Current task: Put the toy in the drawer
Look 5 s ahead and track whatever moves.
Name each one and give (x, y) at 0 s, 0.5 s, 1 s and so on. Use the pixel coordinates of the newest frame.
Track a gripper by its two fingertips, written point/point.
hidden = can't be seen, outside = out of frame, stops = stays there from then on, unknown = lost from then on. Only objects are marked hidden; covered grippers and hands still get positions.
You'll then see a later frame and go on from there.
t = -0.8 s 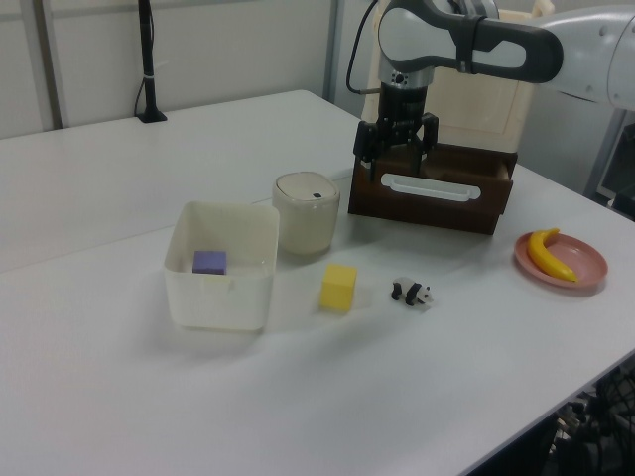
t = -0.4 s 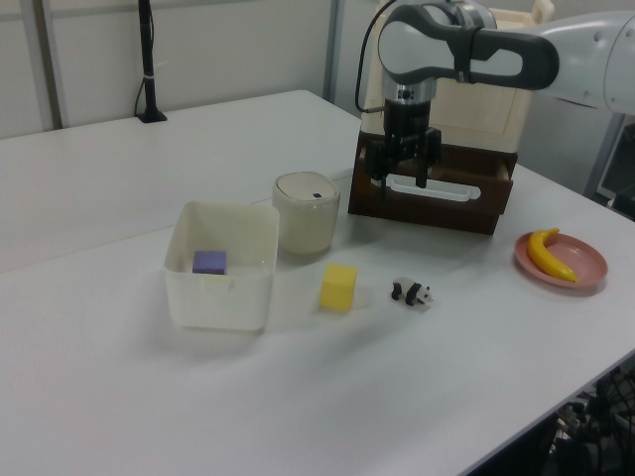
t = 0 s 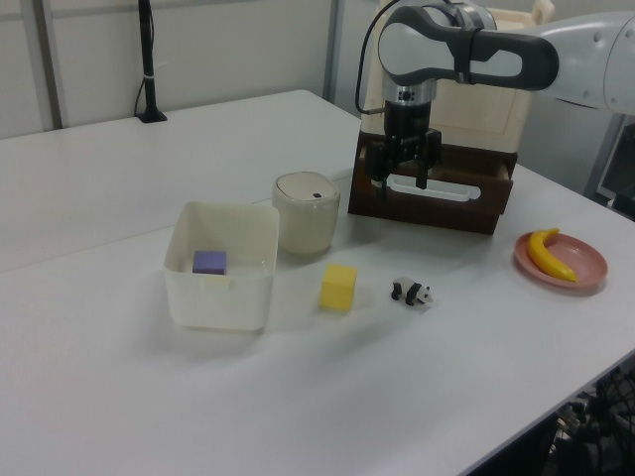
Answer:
black and white panda toy: (411, 292) (411, 292) (411, 292) (411, 292) (404, 270) (407, 214) (420, 159) (429, 154) (424, 168) (420, 172) (420, 172)
gripper: (419, 188)/(382, 198) (429, 213)/(401, 227) (429, 255)/(405, 274) (424, 275)/(406, 293) (411, 285)/(402, 294) (402, 205)/(391, 211) (433, 141)/(419, 143) (435, 154)/(421, 154) (439, 169)/(414, 170) (437, 142)/(402, 143) (426, 154)/(385, 161)

